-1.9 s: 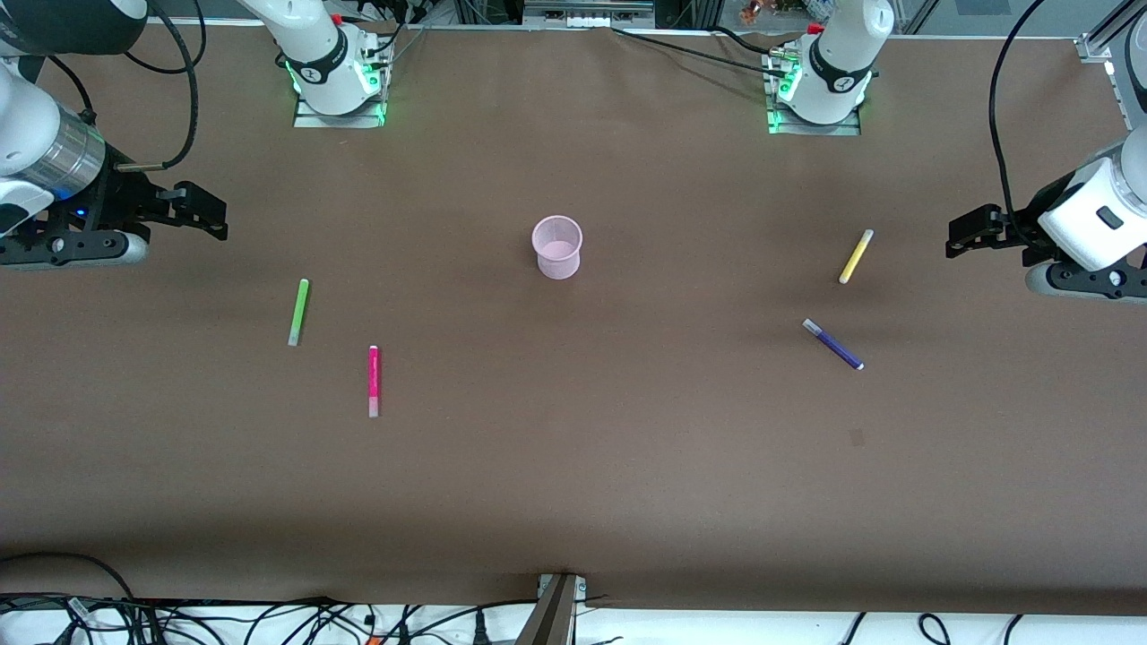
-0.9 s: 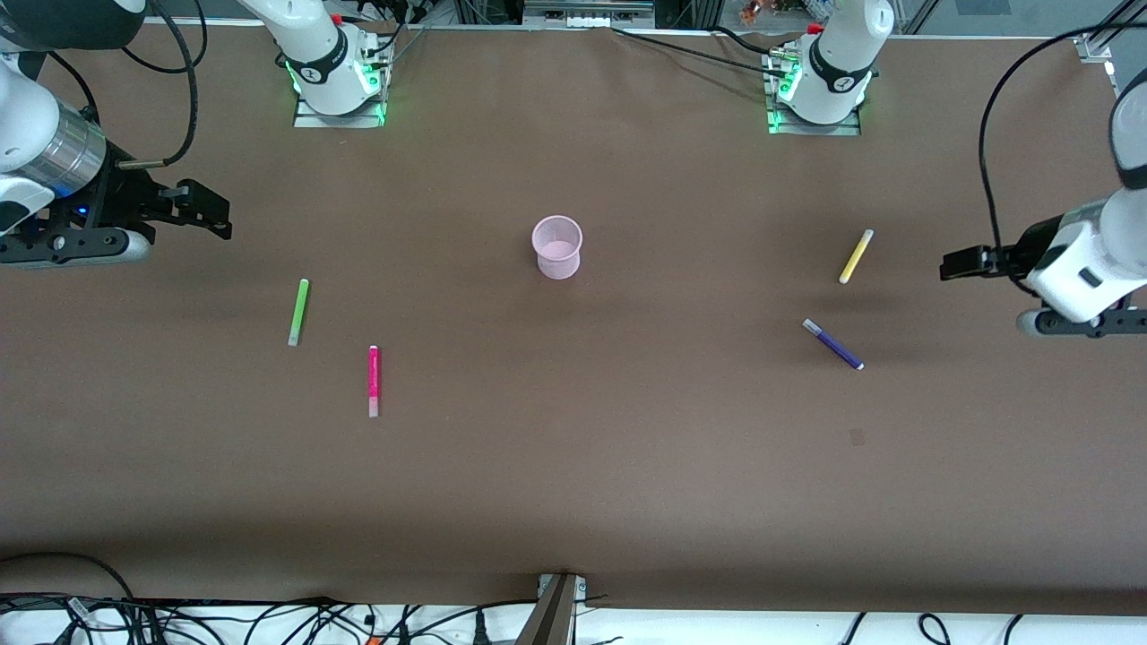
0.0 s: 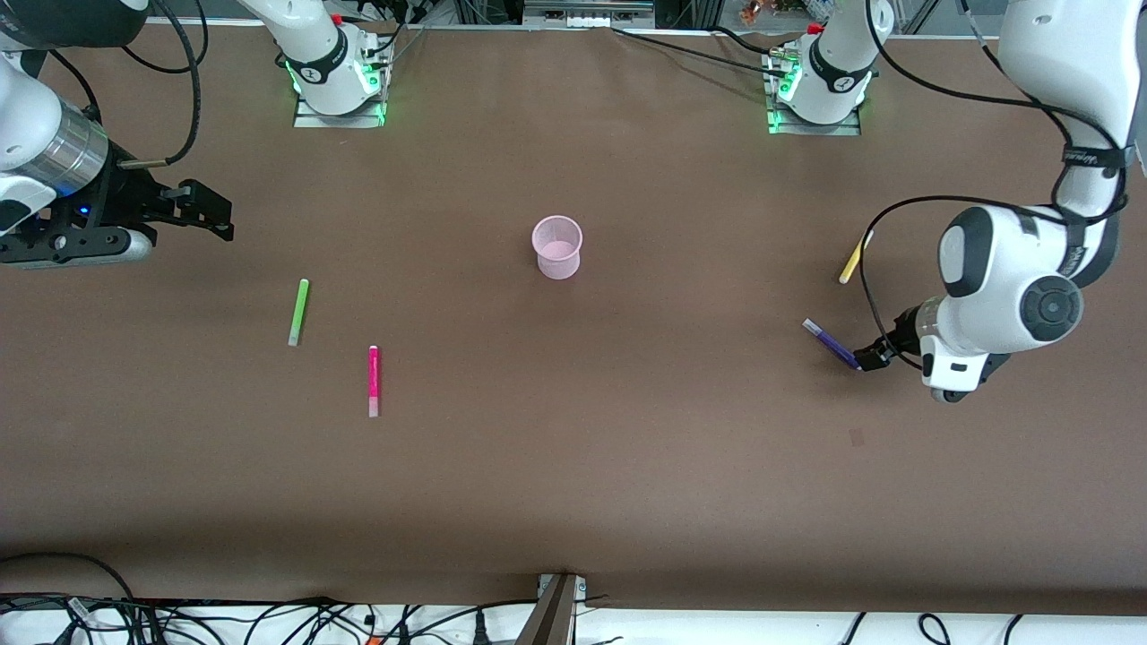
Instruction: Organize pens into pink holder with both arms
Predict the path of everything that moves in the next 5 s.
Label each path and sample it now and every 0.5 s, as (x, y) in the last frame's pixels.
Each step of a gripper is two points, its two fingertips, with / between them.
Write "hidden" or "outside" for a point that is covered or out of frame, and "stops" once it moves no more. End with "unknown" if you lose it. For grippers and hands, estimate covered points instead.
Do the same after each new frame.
purple pen: (833, 344) (833, 344) (833, 344) (833, 344) (787, 321) (739, 298) (668, 264) (623, 230) (592, 244) (575, 247) (572, 242)
robot's left gripper: (858, 355)/(895, 324) (834, 360)/(863, 328) (827, 357)/(843, 339) (828, 352)/(834, 346) (816, 363)/(821, 356) (744, 307)/(748, 298) (667, 269)/(671, 259) (626, 237)/(630, 229) (597, 255)/(602, 248) (578, 254)/(584, 247) (575, 243)/(581, 237)
robot's right gripper: (158, 240)/(228, 235) (158, 240)/(228, 235) (158, 240)/(228, 235) (158, 240)/(228, 235) (157, 241)/(227, 236) (164, 243)/(233, 237) (162, 244)/(231, 238) (161, 245)/(229, 240) (159, 249)/(228, 243) (171, 265)/(238, 260) (184, 271)/(249, 267)

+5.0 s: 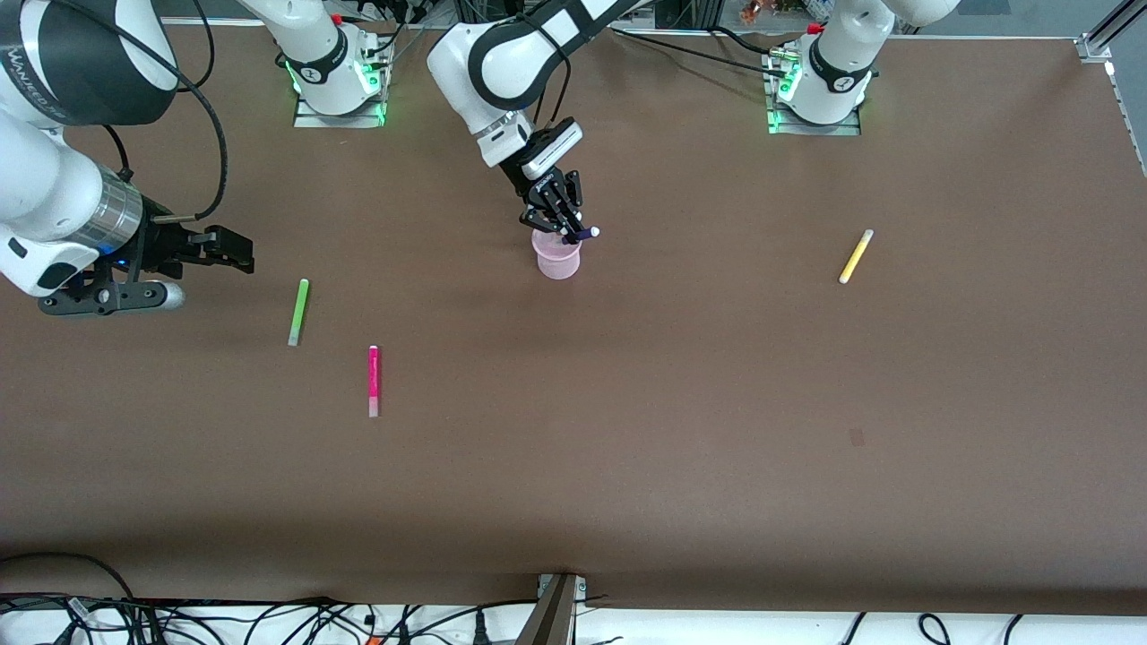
pink pen: (375, 382) (375, 382) (375, 382) (375, 382) (375, 382) (375, 382) (375, 382) (387, 374) (456, 316) (534, 260) (566, 241)
robot's left gripper: (575, 243)/(581, 237) (578, 243)/(587, 232) (568, 246)/(595, 212) (640, 248)/(673, 199) (761, 263)/(809, 216) (894, 255)/(963, 231) (952, 269)/(1018, 265) (921, 275)/(985, 275) (929, 268)/(996, 270) (927, 254)/(996, 258) (926, 255)/(997, 259)
robot's right gripper: (184, 271)/(249, 267) (186, 271)/(251, 266) (187, 271)/(252, 266) (217, 274)/(278, 269) (325, 316)/(375, 311) (350, 345)/(389, 343) (365, 354)/(386, 352) (380, 349)/(389, 349) (460, 283)/(468, 284) (552, 226)/(559, 233) (602, 202)/(608, 209)

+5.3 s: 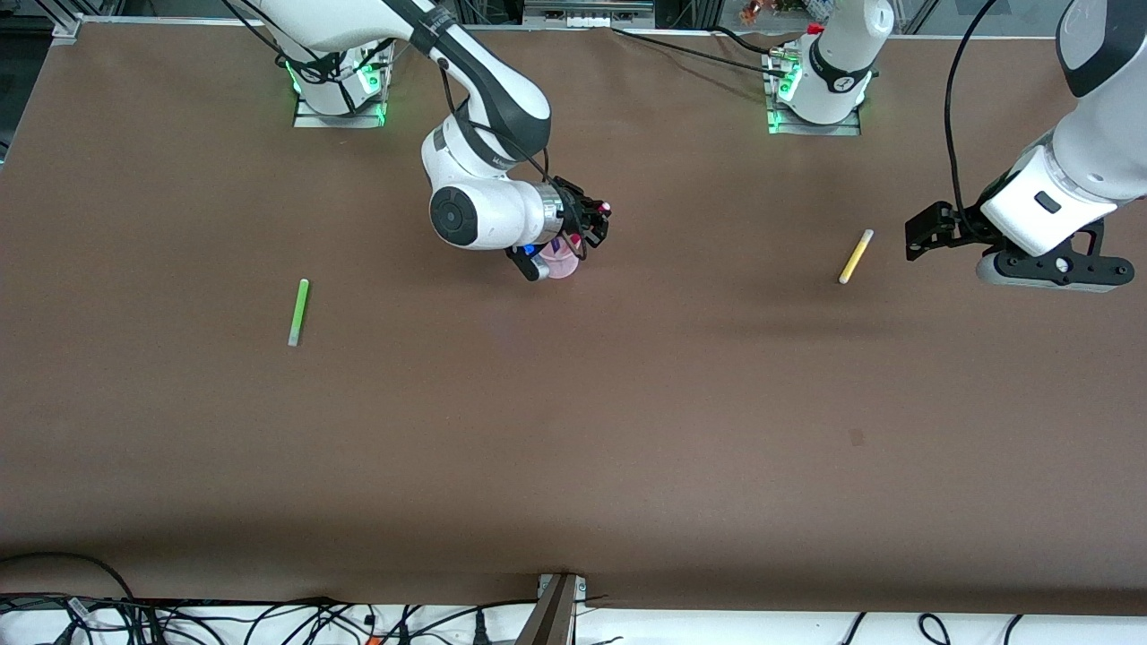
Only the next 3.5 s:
robot's left gripper: (912, 254)/(982, 259) (933, 256)/(1003, 265) stops
robot's right gripper: (600, 207)/(606, 214) (595, 208)/(600, 216) (594, 208)/(599, 215) (585, 205)/(599, 227) (547, 222)/(577, 261) (472, 243)/(511, 275) (324, 236)/(377, 245) (209, 223)/(274, 214)

